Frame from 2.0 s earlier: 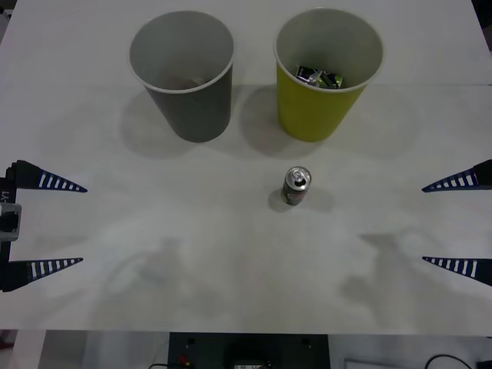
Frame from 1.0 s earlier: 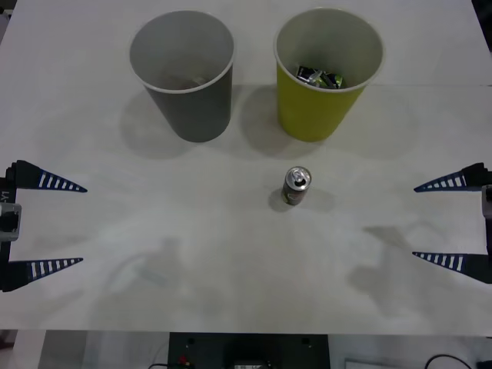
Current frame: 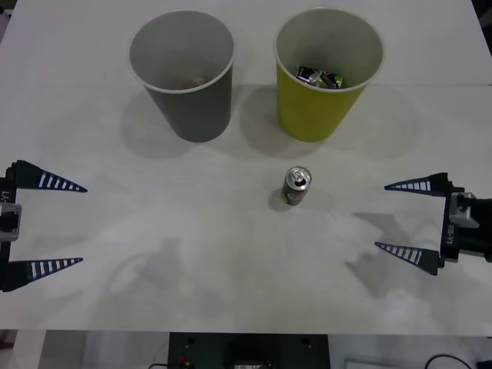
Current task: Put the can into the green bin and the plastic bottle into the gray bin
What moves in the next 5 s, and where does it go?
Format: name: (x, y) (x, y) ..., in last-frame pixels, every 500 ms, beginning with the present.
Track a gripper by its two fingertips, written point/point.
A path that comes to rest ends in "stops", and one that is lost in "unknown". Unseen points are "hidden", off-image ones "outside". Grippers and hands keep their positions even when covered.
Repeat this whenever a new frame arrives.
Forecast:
black soda can: (296, 185) (296, 185) (296, 185) (296, 185) (296, 185) (296, 185) (296, 186) (294, 188) (296, 188) (317, 192) (332, 192)
robot's right gripper: (378, 241)/(386, 190) (358, 239)/(368, 191) (334, 226)/(348, 182) (312, 214)/(328, 175) (296, 208)/(315, 170) (279, 206)/(300, 169) (272, 205)/(293, 168) (279, 192)/(285, 180) (283, 187)/(284, 184) (303, 192)/(305, 189) (320, 195)/(321, 192)

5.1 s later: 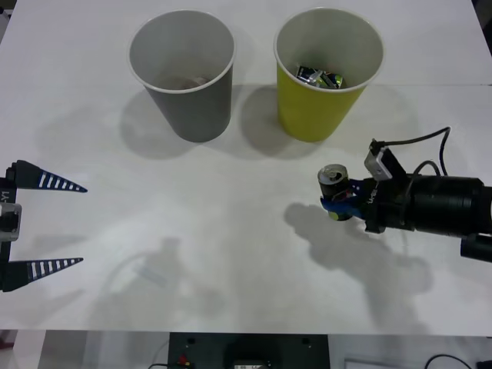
black soda can: (336, 192) (354, 172) (373, 152) (390, 130) (388, 88) (373, 55) (343, 40) (322, 48) (300, 55) (297, 62) (296, 68)
robot's right gripper: (323, 193)/(325, 190) (337, 184)/(340, 182) (359, 167)/(361, 164) (376, 134)/(378, 132) (381, 95)/(383, 93) (357, 57)/(360, 55) (325, 40)/(328, 38) (317, 37)/(328, 29) (317, 48)/(350, 21) (343, 35)/(372, 5) (364, 81)/(390, 37)

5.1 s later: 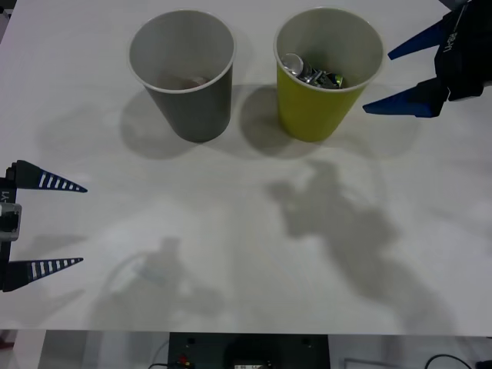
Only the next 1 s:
robot's right gripper: (368, 97)/(391, 51) (390, 152)/(401, 97) (410, 199)/(413, 139)

